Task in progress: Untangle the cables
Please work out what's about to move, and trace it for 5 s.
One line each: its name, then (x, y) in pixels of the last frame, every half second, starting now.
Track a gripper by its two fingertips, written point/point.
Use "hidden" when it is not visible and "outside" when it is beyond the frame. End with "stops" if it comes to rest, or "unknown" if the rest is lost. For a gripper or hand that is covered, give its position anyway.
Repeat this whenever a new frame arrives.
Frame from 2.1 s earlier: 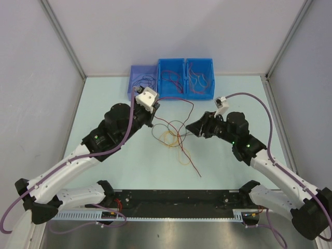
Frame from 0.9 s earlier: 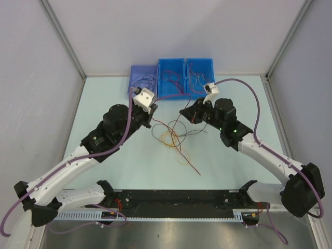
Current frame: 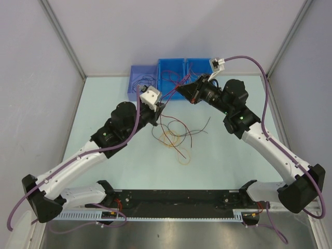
red cable: (174, 116) (177, 114) (177, 114) (175, 115) (172, 116) (174, 93) (178, 74) (178, 66) (178, 70) (174, 74) (173, 70)
robot's left gripper: (164, 104)/(164, 104) (166, 104)/(168, 105) (167, 103)/(170, 105) (163, 100)/(167, 103) (165, 103)/(165, 103) (166, 76)/(166, 76) (171, 60)/(171, 60) (171, 46)/(171, 46) (169, 52)/(169, 52) (157, 67)/(157, 67) (162, 55)/(162, 55)
robot's right gripper: (176, 87)/(176, 87) (174, 87)/(174, 87) (172, 90)/(172, 90) (171, 92)/(171, 92) (170, 92)/(179, 93) (202, 113)/(214, 119) (204, 142)/(213, 146) (203, 139)/(209, 142) stops

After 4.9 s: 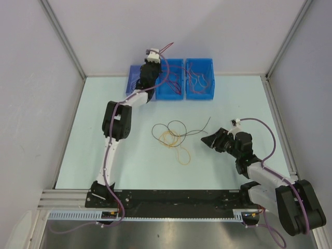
red cable: (173, 70) (174, 70) (168, 63) (166, 61) (168, 63) (170, 68) (171, 71) (174, 73) stops
robot's left gripper: (159, 58)/(159, 58) (158, 66)/(158, 66) (153, 49)/(153, 49) (152, 49)/(152, 49) (156, 48)/(156, 48) (161, 56)/(161, 56) (165, 65)/(165, 65) (161, 69)/(171, 69) (162, 64)/(172, 64) (171, 66)/(178, 61) (172, 77)/(176, 70)

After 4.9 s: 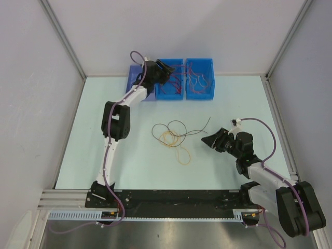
red cable: (175, 75) (174, 76) (172, 76) (170, 76) (168, 77) (168, 79) stops
robot's left gripper: (171, 77)/(175, 70) (176, 72)/(176, 72) (170, 72)/(170, 72) (162, 70)/(162, 70) (165, 66)/(166, 66) (166, 69)/(176, 65) (156, 64)/(170, 61) (148, 97)/(164, 96) (150, 128)/(166, 129) (140, 142)/(156, 143) (127, 142)/(144, 143)
robot's right gripper: (202, 138)/(207, 140) (202, 138)/(207, 140) (203, 138)/(207, 140) (203, 138)/(207, 140) (203, 138)/(207, 140) (203, 138)/(207, 140) (203, 138)/(207, 140) (202, 138)/(207, 141) (200, 141)/(206, 143) (182, 133)/(191, 131) (174, 141)/(185, 138)

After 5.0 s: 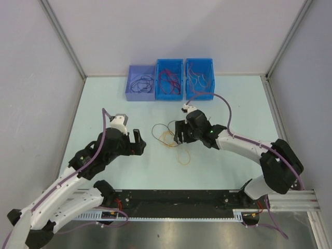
yellow cable: (174, 144) (174, 144) (174, 144) (176, 122) (177, 98) (185, 91) (192, 93) (199, 95) (203, 94) (211, 91) (244, 90)
dark brown cable: (177, 132) (177, 132) (177, 132) (177, 131) (177, 130) (180, 128) (181, 129) (183, 131) (165, 129) (133, 129) (124, 143)
robot's left gripper: (127, 142)/(145, 143) (126, 142)/(144, 144) (126, 142)/(144, 144) (126, 142)/(144, 144) (127, 142)/(145, 144) (127, 142)/(145, 144) (140, 140)/(155, 140) (159, 137)/(169, 138) (164, 129)/(164, 129) (113, 105)/(113, 105) (101, 120)/(101, 120)
robot's right gripper: (175, 139)/(186, 137) (172, 149)/(183, 145) (177, 147)/(179, 146) (177, 137)/(177, 137) (180, 91)/(180, 91) (193, 85)/(193, 85) (206, 75)/(206, 75) (205, 86)/(205, 86) (218, 83)/(218, 83) (240, 81)/(240, 81) (274, 85)/(274, 85)

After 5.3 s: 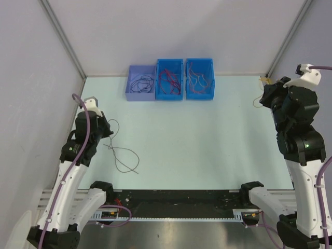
yellow cable: (262, 89) (233, 82) (220, 72) (205, 54) (199, 75) (201, 77) (203, 80) stops
robot's left gripper: (108, 125)/(108, 125) (117, 134)/(117, 134) stops
robot's right gripper: (267, 85)/(267, 85) (240, 75)/(240, 75) (226, 53)/(226, 53) (208, 32)/(208, 32) (201, 57)/(201, 57) (195, 55)/(207, 58) (194, 52)/(209, 55) (209, 72)/(223, 77) (221, 89)/(233, 94) (218, 92)/(229, 95) (222, 88)/(224, 88)

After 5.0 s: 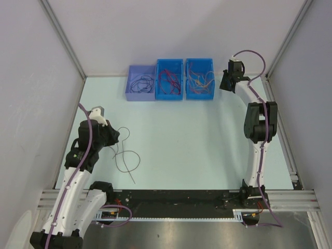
yellow cable: (203, 81) (203, 80) (203, 80) (203, 80) (203, 79) (201, 76) (198, 76) (198, 79) stops
robot's left gripper: (118, 133)/(118, 133) (118, 133)/(118, 133) (118, 133)/(118, 133) (118, 133)/(118, 133) (118, 133)/(118, 133) (118, 133)/(118, 133) (118, 133)/(118, 133) (119, 133)/(119, 133) (118, 132)/(118, 132) (118, 132)/(118, 132) (115, 108)/(115, 108)
robot's right gripper: (222, 87)/(224, 88) (222, 85)/(222, 85) (217, 81)/(225, 83) (217, 84)/(222, 85) (217, 89)/(217, 89) (215, 69)/(215, 69) (206, 60)/(206, 60) (202, 78)/(204, 78) (196, 61)/(207, 63) (190, 122)/(202, 123) (194, 136)/(205, 137)

